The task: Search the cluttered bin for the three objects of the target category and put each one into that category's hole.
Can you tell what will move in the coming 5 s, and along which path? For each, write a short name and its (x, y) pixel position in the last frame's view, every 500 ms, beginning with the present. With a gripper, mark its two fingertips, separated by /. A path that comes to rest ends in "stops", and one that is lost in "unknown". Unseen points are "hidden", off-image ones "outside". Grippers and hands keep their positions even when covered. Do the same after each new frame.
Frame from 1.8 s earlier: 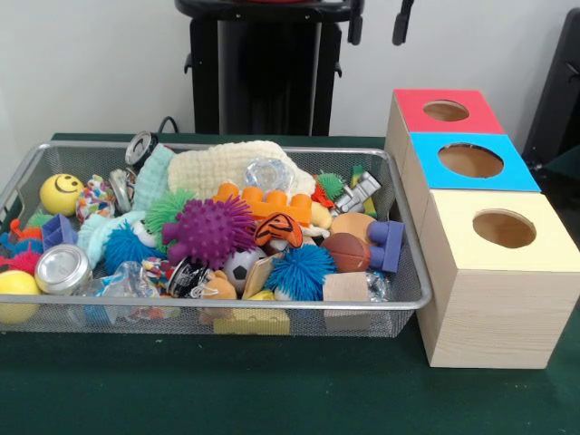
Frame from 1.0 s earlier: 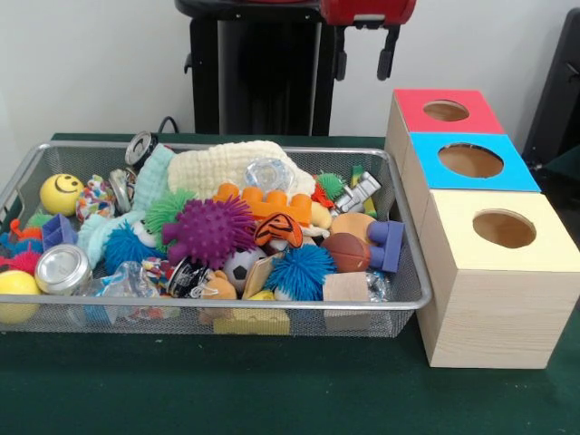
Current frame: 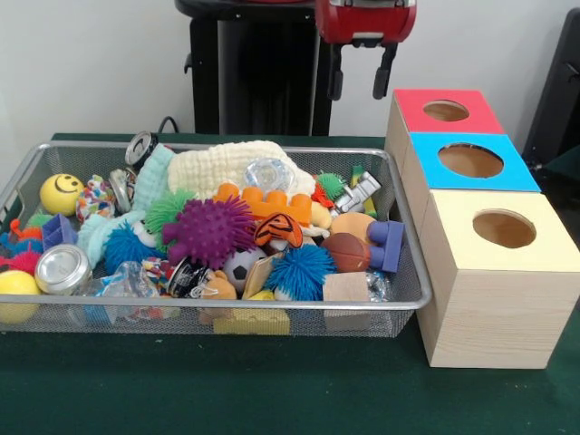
gripper: (371, 98)/(339, 99) (345, 103)/(312, 103) (273, 104)/(236, 101) (250, 128)/(213, 124) (278, 170)/(245, 168) (282, 169)/(251, 168) (270, 146)/(239, 144) (268, 140)/(238, 136) (292, 151)/(263, 148) (291, 149)/(264, 145) (275, 149)/(248, 144)

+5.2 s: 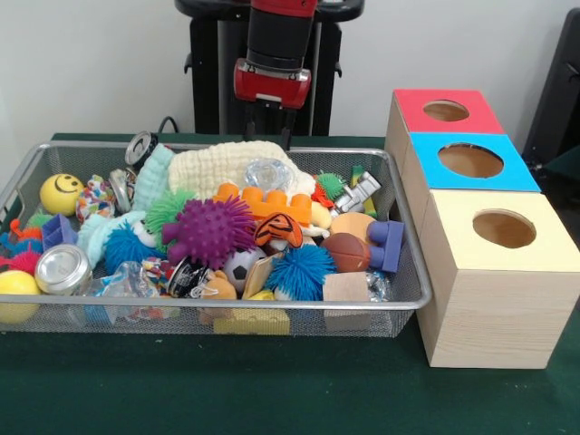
crushed clear plastic bottle: (269, 177) (269, 177) (269, 177) (269, 177) (269, 177) (268, 181) (266, 186) (263, 190) (266, 188) stops
gripper: (276, 149)/(249, 144) (293, 134)/(266, 129) (298, 113)/(270, 107) (276, 122)/(247, 115) (261, 146)/(232, 138) (264, 162)/(234, 155) (262, 167)/(233, 160) (261, 176)/(231, 169) (275, 182)/(245, 176) (283, 183)/(253, 177) (281, 185)/(252, 180)

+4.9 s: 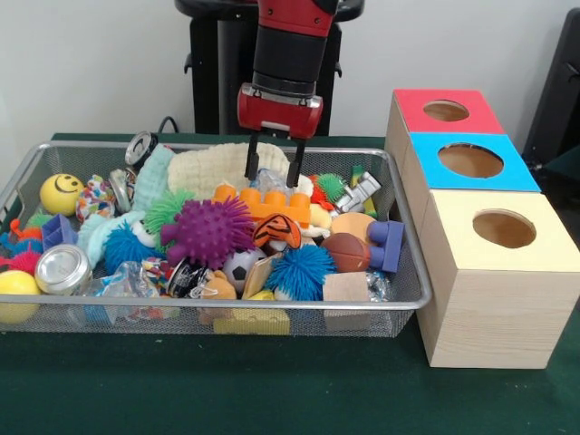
crushed clear plastic bottle: (270, 186) (269, 192) (271, 193) (272, 192) (274, 194) (286, 179) (320, 116) (349, 56) (357, 71) (374, 105) (391, 123)
gripper: (282, 184)/(252, 179) (279, 193)/(249, 188) (281, 196)/(251, 191) (282, 196)/(252, 191) (273, 195)/(261, 192) (273, 190)/(270, 190) (315, 119)/(313, 119) (348, 47)/(345, 47) (350, 64)/(348, 64) (369, 109)/(366, 109) (402, 116)/(401, 116)

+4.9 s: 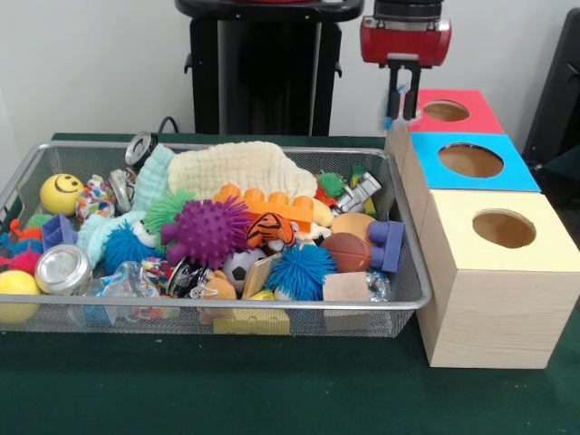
crushed clear plastic bottle: (400, 109) (354, 179) (357, 197) (360, 211) stops
gripper: (390, 121)/(388, 121) (438, 99)/(438, 99) (484, 65)/(484, 65) (480, 42)/(480, 42) (433, 41)/(433, 41) (375, 82)/(375, 82) (344, 147)/(344, 147) (355, 174)/(355, 174) (360, 184)/(360, 184) (358, 192)/(358, 192) (359, 194)/(359, 194)

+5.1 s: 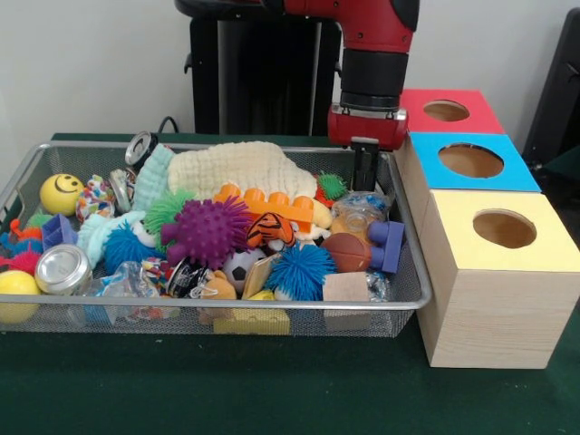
gripper: (360, 194)/(360, 194) (365, 176)/(365, 176) (370, 163)/(370, 163) (374, 172)/(374, 172) (376, 182)/(376, 182) (360, 172)/(360, 172) (353, 165)/(353, 165) (372, 166)/(349, 164) (376, 166)/(344, 164) (382, 174)/(350, 172) (391, 188)/(357, 187)

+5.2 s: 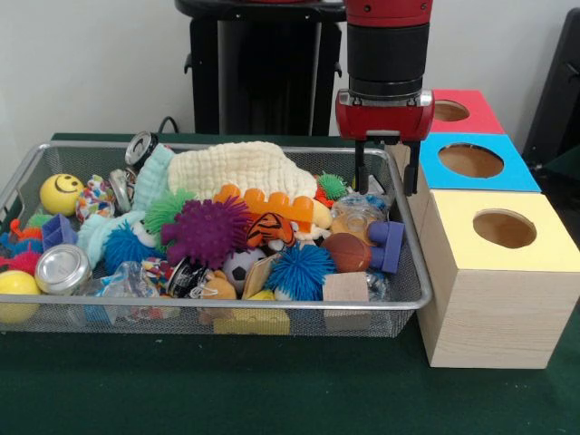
gripper: (398, 194)/(363, 193) (394, 200)/(360, 199) (384, 199)/(350, 197) (361, 193)/(328, 189) (338, 197)/(306, 192) (330, 193)/(300, 188) (355, 177)/(324, 173) (372, 166)/(341, 164) (375, 174)/(344, 171) (389, 183)/(356, 181) (393, 185)/(359, 184)

